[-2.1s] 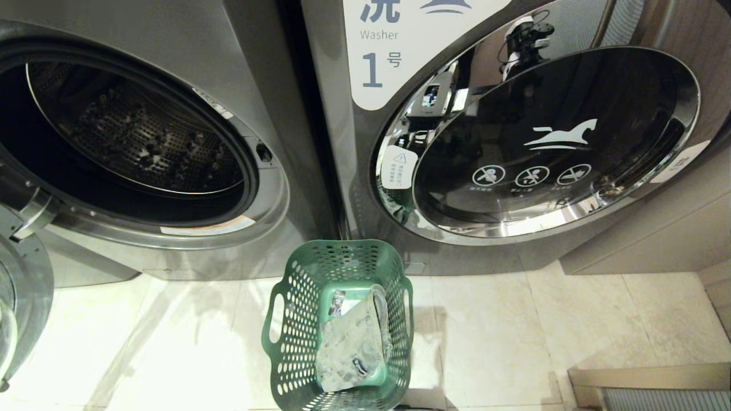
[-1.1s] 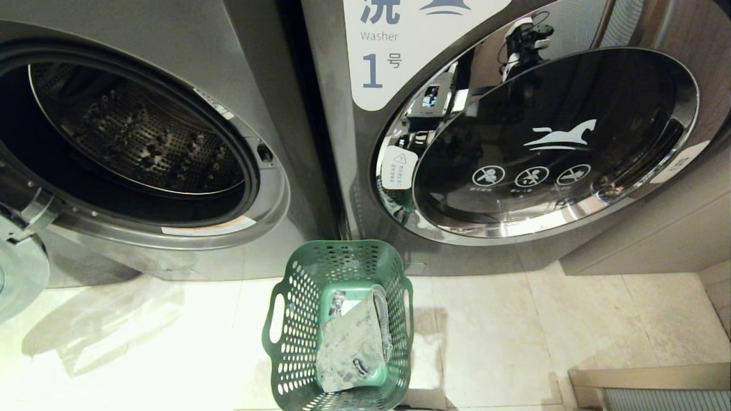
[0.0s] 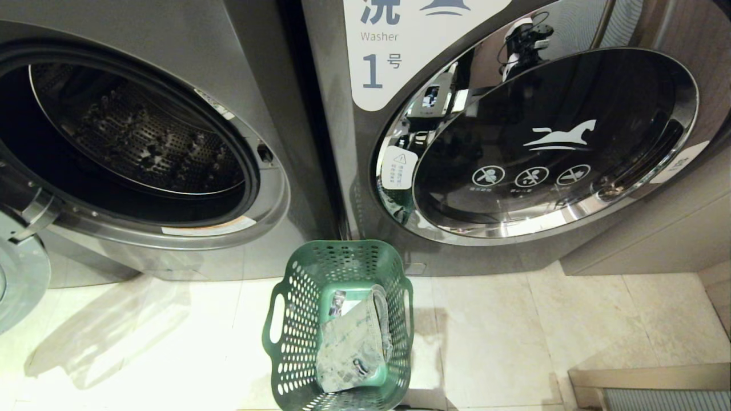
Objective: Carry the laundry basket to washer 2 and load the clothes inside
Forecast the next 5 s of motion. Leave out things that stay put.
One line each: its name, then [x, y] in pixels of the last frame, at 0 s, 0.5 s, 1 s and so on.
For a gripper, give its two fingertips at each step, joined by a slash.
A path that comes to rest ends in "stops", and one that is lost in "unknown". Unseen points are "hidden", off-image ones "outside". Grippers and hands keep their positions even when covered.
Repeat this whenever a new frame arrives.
green laundry basket: [340, 328] [348, 327] [355, 327] [391, 325] [434, 325] [480, 325] [512, 324] [514, 322] [517, 319] [524, 312] [534, 303]
faded grey-green jeans: [353, 341] [358, 341] [363, 340] [390, 339] [424, 339] [457, 339] [484, 338] [486, 336] [487, 332] [492, 320] [497, 305]
round glass washer door with grey rim: [6, 276] [8, 277] [11, 277] [18, 282] [29, 281] [47, 277] [68, 273] [71, 271] [68, 269] [58, 270] [45, 275]

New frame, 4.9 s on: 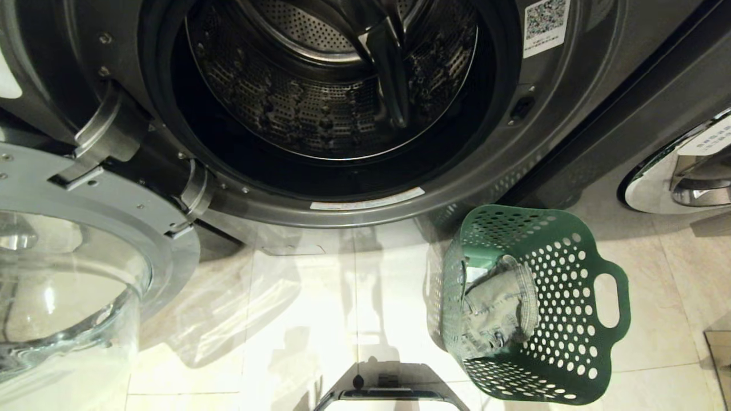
round glass washer door with grey rim: [48, 272] [36, 283] stops
robot's right gripper: outside outside outside outside outside outside [621, 327]/[656, 328] [548, 333]/[594, 335] [515, 322]/[559, 323] [517, 308]/[563, 304] [515, 293]/[559, 290]

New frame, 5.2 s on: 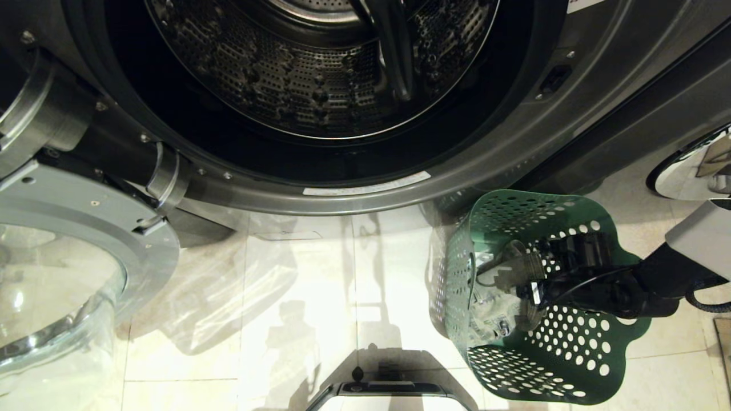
faded grey-green jeans: [503, 297] [503, 297] [503, 297] [504, 296] [520, 301] [560, 326] [581, 334] [532, 275] [482, 274] [450, 277] [434, 264]
robot's right gripper: [513, 290]/[556, 287] [505, 281]/[547, 281] [501, 277]/[537, 277] [522, 288]/[524, 288] [547, 315]/[550, 315] [615, 389]/[617, 386] [663, 370]/[665, 365] [585, 243]/[588, 241] [488, 239]/[492, 237] [422, 227]/[426, 226] [394, 178]/[399, 177]

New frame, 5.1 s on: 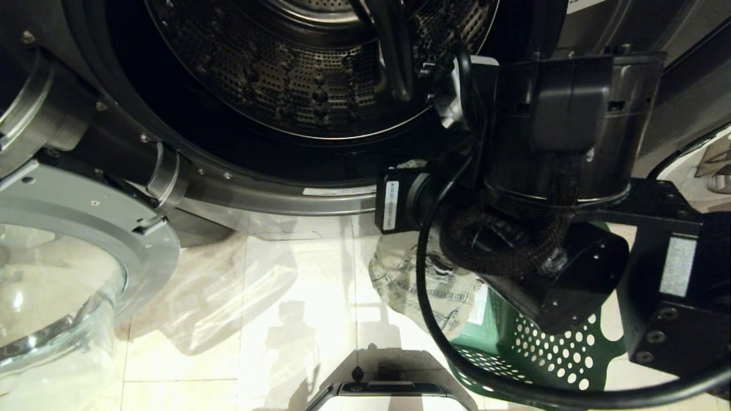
green laundry basket: [528, 301] [518, 303] [511, 303] [503, 304] [499, 304] stops
faded grey-green jeans: [432, 263] [420, 243] [413, 226] [406, 209] [400, 196] [394, 184] [395, 185] [396, 189] [395, 199] [395, 204] [394, 205]
robot's right gripper: [390, 171]/[396, 171] [368, 115]/[374, 115] [345, 87]/[350, 88] [335, 60]/[341, 61] [332, 25]/[338, 26] outside [324, 23]/[331, 25] [348, 130]/[353, 131] [397, 181]/[402, 183] [408, 198]/[412, 199] [407, 204]/[412, 204]

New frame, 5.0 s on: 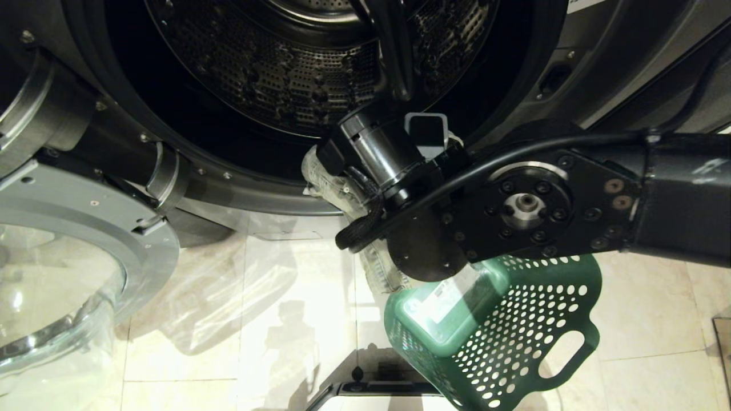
faded grey-green jeans: [394, 205] [395, 195] [396, 198] [395, 200] [465, 245] [540, 291] [619, 290] [632, 313] [633, 321] [640, 319] [649, 325]
robot's right gripper: [407, 204]/[412, 204] [379, 141]/[384, 142] [361, 98]/[366, 100] [391, 151]/[396, 151] [495, 238]/[501, 238] [653, 309]/[659, 307] outside outside stops

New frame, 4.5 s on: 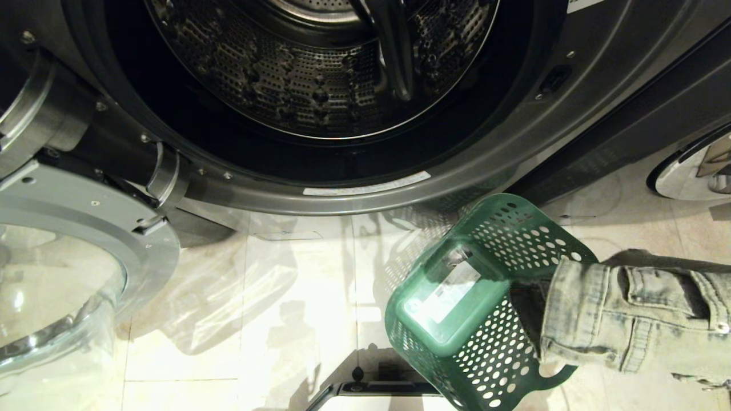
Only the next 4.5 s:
green laundry basket: [493, 304] [493, 298] [492, 281] [491, 272] [493, 272] [523, 292] [584, 344] [609, 391] [611, 400] [611, 402]
faded grey-green jeans: [640, 319] [648, 325] [650, 326] [651, 329] [654, 335] [661, 348] [670, 364] [670, 375] [676, 352] [676, 349]
round glass washer door with grey rim: [34, 283] [36, 271] [39, 244] [41, 231] [43, 228] [74, 191] [181, 118] [365, 88] [430, 90] [445, 91]

